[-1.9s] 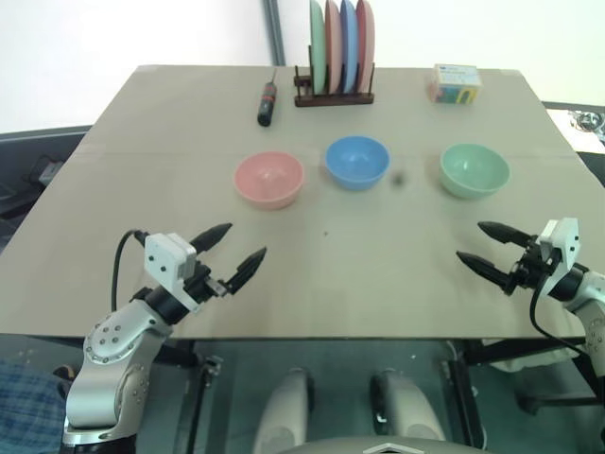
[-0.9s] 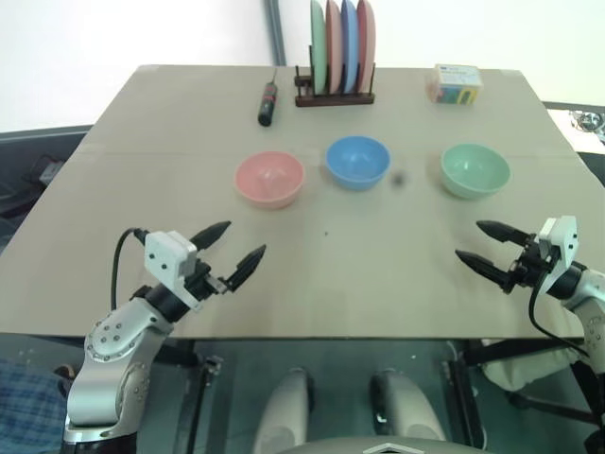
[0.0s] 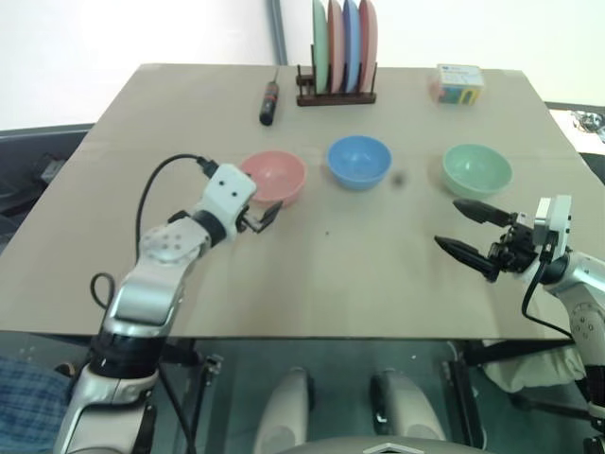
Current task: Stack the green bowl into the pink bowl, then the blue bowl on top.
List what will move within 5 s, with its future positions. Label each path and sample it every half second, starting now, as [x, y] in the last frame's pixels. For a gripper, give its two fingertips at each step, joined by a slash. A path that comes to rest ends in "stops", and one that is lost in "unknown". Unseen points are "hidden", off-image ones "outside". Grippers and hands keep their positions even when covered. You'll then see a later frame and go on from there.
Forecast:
pink bowl: [269, 180] [270, 173] [295, 174] [285, 174] [287, 177] [289, 178] [296, 181] [331, 204] [366, 227] [359, 228] [357, 228]
left gripper: [251, 175]/[283, 201] [277, 184]/[307, 214] [307, 203]/[328, 225] [329, 223]/[346, 233] [313, 180]/[334, 210] [300, 175]/[321, 208] [306, 196]/[319, 212] [336, 216]/[343, 239] [366, 236]/[368, 265] [304, 173]/[327, 204] [253, 190]/[284, 216]
right gripper: [453, 201]/[434, 237] [450, 199]/[431, 237] [451, 199]/[431, 236] [452, 197]/[431, 235] [451, 197]/[431, 235] [450, 198]/[430, 236] [451, 199]/[430, 236] [451, 199]/[431, 236] [452, 199]/[432, 236] [467, 172]/[440, 203] [456, 162]/[432, 186]

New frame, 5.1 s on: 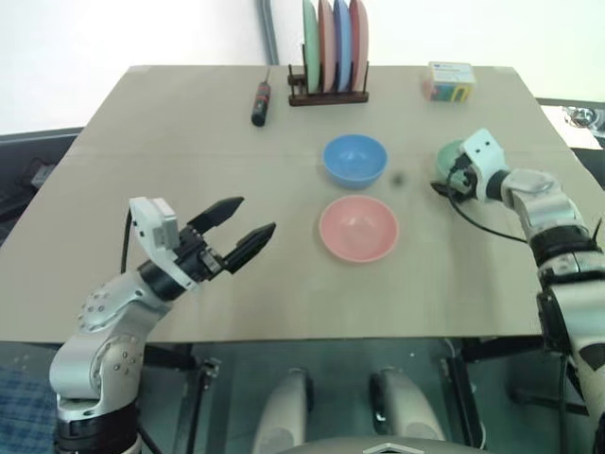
pink bowl: [357, 228] [357, 228] [357, 228] [357, 228] [357, 227] [356, 226] [353, 231] [348, 238] [349, 239] [346, 244] [346, 244]
green bowl: [469, 167] [476, 159] [423, 137] [360, 246] [359, 233] [357, 225] [353, 229] [348, 233] [348, 233] [346, 238] [347, 238]
blue bowl: [357, 163] [357, 163] [357, 163] [357, 163] [355, 162] [353, 160] [352, 159] [352, 159] [356, 155] [361, 150] [361, 151]
left gripper: [244, 198]/[276, 223] [243, 203]/[276, 232] [248, 201]/[279, 232] [258, 214]/[285, 246] [250, 208]/[280, 238] [233, 203]/[267, 230] [214, 209]/[252, 233] [211, 210]/[249, 233] [212, 208]/[251, 232] [212, 207]/[251, 231] [218, 203]/[256, 229]
right gripper: [452, 161]/[430, 184] [460, 161]/[450, 173] [429, 153]/[405, 166] [364, 219]/[368, 254] [366, 167]/[360, 208] [360, 145]/[350, 184] [351, 165]/[342, 188] [343, 167]/[334, 191] [343, 160]/[334, 184] [351, 162]/[344, 176] [353, 174]/[347, 189]

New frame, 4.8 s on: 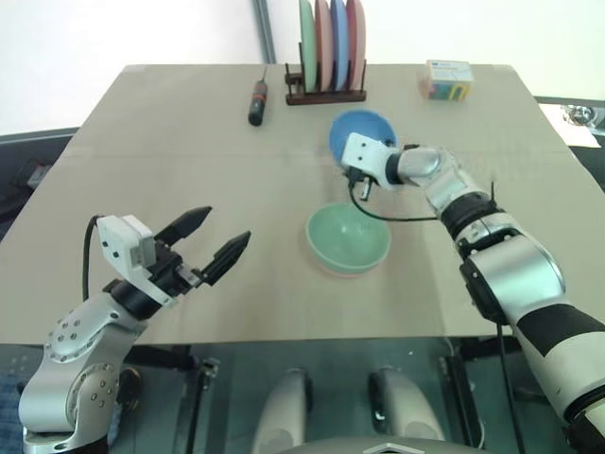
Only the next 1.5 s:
blue bowl: [362, 140] [359, 168] [356, 201] [354, 227]
left gripper: [213, 206]/[251, 231] [226, 199]/[262, 226] [222, 218]/[256, 245] [208, 250]/[241, 274]
right gripper: [350, 158]/[343, 171] [358, 197]/[352, 215] [403, 201]/[396, 226] [468, 215]/[460, 245]

